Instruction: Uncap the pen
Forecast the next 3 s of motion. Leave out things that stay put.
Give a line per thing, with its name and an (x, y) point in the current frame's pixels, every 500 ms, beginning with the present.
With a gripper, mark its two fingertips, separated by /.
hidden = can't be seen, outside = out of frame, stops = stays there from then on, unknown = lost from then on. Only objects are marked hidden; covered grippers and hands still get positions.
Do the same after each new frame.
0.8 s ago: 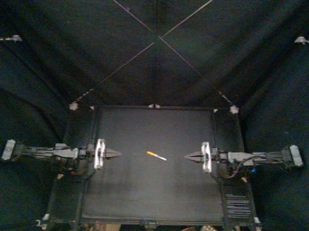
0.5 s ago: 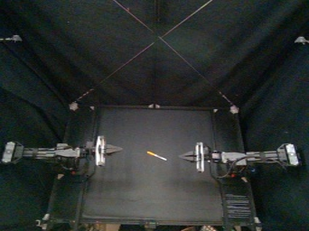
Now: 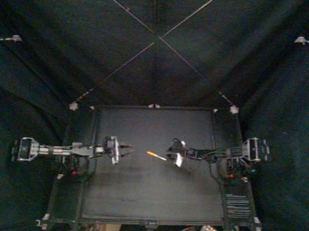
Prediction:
white pen with orange cap: (156, 156) (156, 156) (156, 156) (153, 158) (151, 160) stops
robot's left gripper: (132, 145)/(132, 154) (135, 144)/(136, 156) (139, 147)/(140, 158) (143, 152)/(143, 163) (145, 155)/(144, 165) (145, 156)/(145, 164) (145, 156)/(145, 162)
robot's right gripper: (170, 159)/(172, 152) (166, 164)/(168, 155) (165, 163)/(166, 160) (161, 165)/(162, 161) stops

